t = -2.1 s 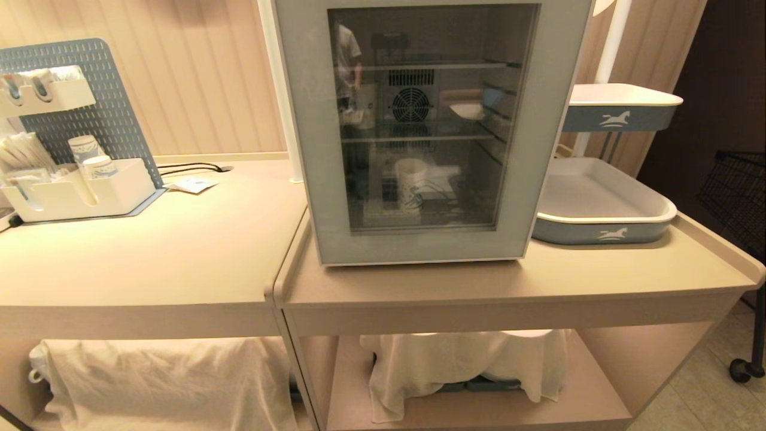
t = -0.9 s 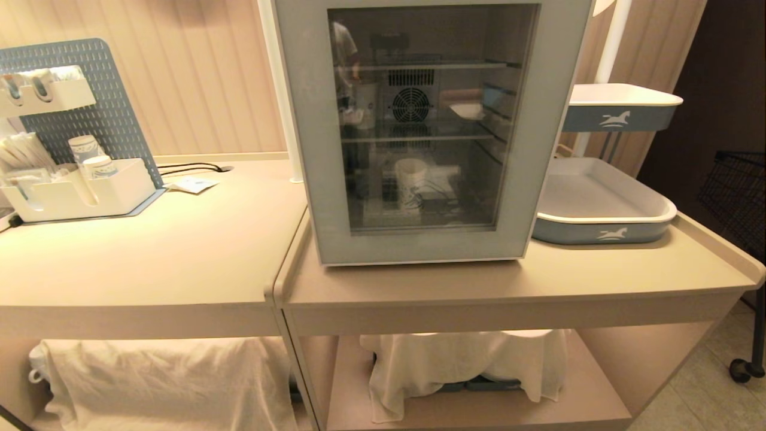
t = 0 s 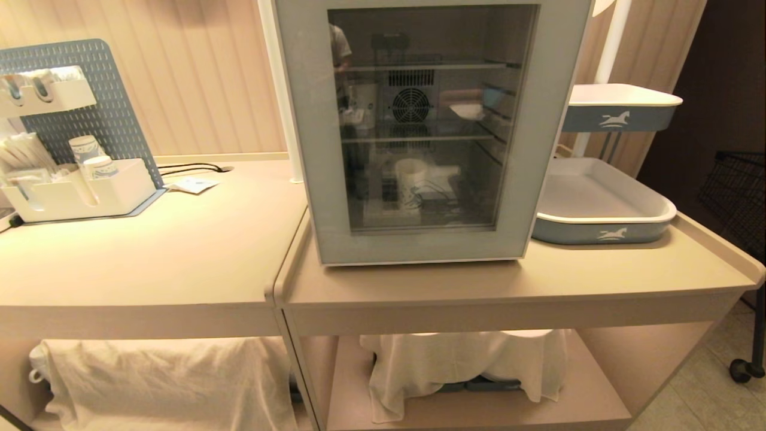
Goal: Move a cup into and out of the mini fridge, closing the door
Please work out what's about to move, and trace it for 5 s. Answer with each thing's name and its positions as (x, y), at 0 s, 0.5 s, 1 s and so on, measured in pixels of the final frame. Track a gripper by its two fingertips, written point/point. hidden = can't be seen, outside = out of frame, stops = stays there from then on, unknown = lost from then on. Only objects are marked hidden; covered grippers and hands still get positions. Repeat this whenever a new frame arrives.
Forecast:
robot's left gripper: outside outside (150, 1)/outside (215, 100)/(216, 99) (246, 122)/(247, 121) (274, 137)/(275, 136) (273, 151)/(288, 141) (275, 154)/(300, 137) (287, 166)/(320, 169) (279, 152)/(315, 167) (252, 128)/(291, 148)

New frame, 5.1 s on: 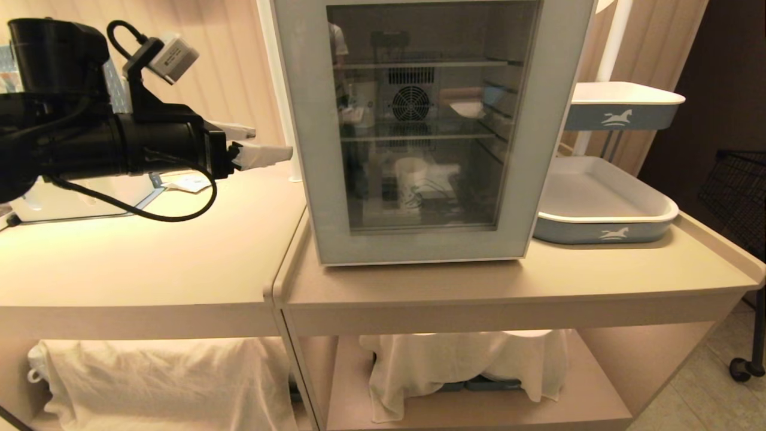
robot's left gripper: (250, 126)/(290, 146) (260, 104)/(300, 122) (281, 93)/(322, 108) (291, 107)/(332, 122) (295, 122)/(336, 138) (295, 122)/(337, 134) (298, 127)/(340, 139) (292, 131)/(335, 144) (275, 136)/(320, 151) (270, 132)/(314, 151) (269, 136)/(313, 155)

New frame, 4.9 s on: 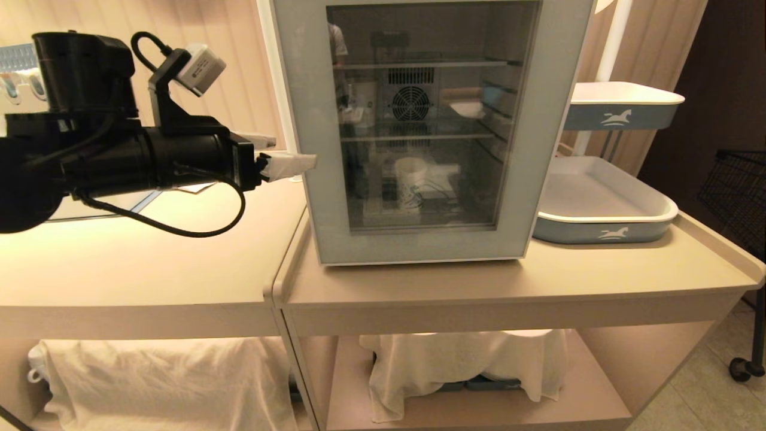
mini fridge glass door: (427, 120) (427, 120) (427, 120) (427, 120) (427, 120) (427, 120) (428, 120) (429, 124) (430, 130) (430, 136) (431, 139)
robot's left gripper: (269, 135)/(313, 155) (274, 134)/(317, 152) (285, 118)/(329, 134) (293, 102)/(338, 115) (294, 104)/(339, 117) (298, 103)/(343, 111) (307, 105)/(355, 113) (308, 106)/(357, 114) (297, 112)/(347, 123) (260, 118)/(311, 141) (190, 135)/(231, 146)

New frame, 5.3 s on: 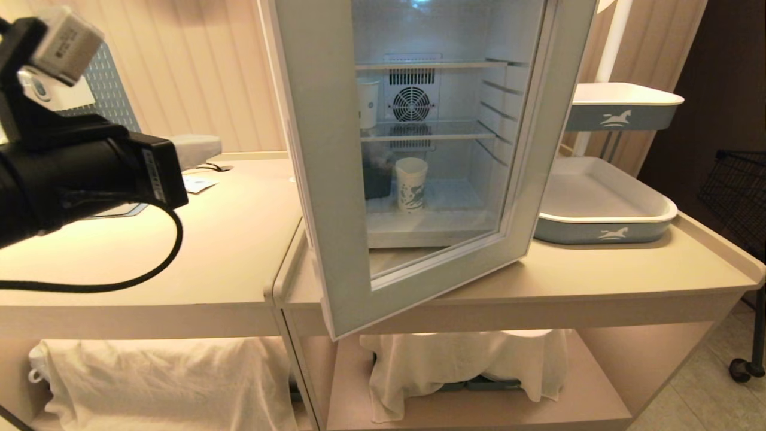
mini fridge glass door: (432, 141) (432, 141) (432, 141) (441, 150) (489, 176) (627, 209) (667, 213) (684, 214) (674, 212) (664, 210) (661, 209)
robot's left gripper: (213, 137)/(217, 138) (242, 138)/(245, 139) (298, 156)/(300, 157) (332, 158)/(334, 159) (397, 157)/(401, 158) (450, 162)/(455, 164) (501, 168)/(506, 170) (630, 243)/(636, 245) (703, 302)/(711, 306) (499, 212)/(503, 214) (271, 197)/(275, 198)

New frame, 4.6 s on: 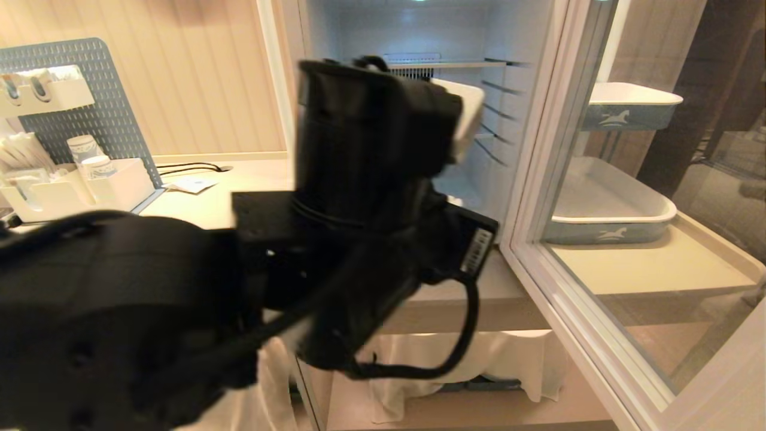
mini fridge glass door: (662, 210) (661, 209) (660, 209) (659, 208) (658, 206) (638, 185) (629, 170) (651, 167) (687, 162) (710, 153) (726, 151)
robot's left gripper: (456, 199)/(460, 200) (212, 209)/(216, 210) outside outside outside stops

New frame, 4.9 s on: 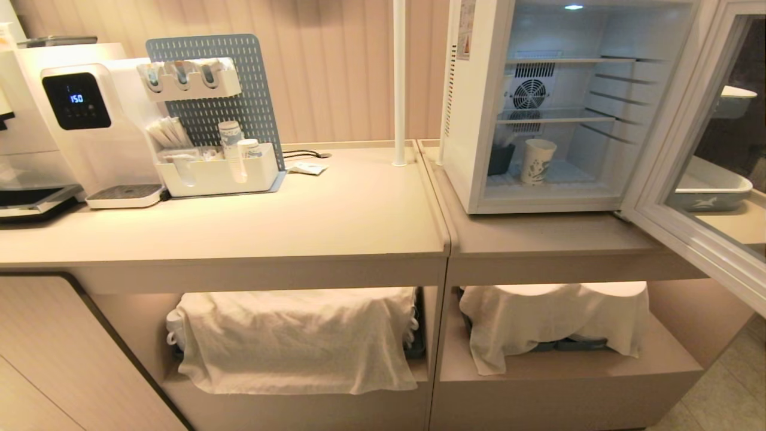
mini fridge glass door: (723, 147) (735, 163) (743, 179) (750, 194) stops
robot's right gripper: outside outside outside outside outside (584, 182)/(585, 182) (572, 229)/(574, 229) (567, 215)/(583, 215) (560, 216)/(598, 217) (548, 202)/(593, 203) (541, 194)/(588, 193)

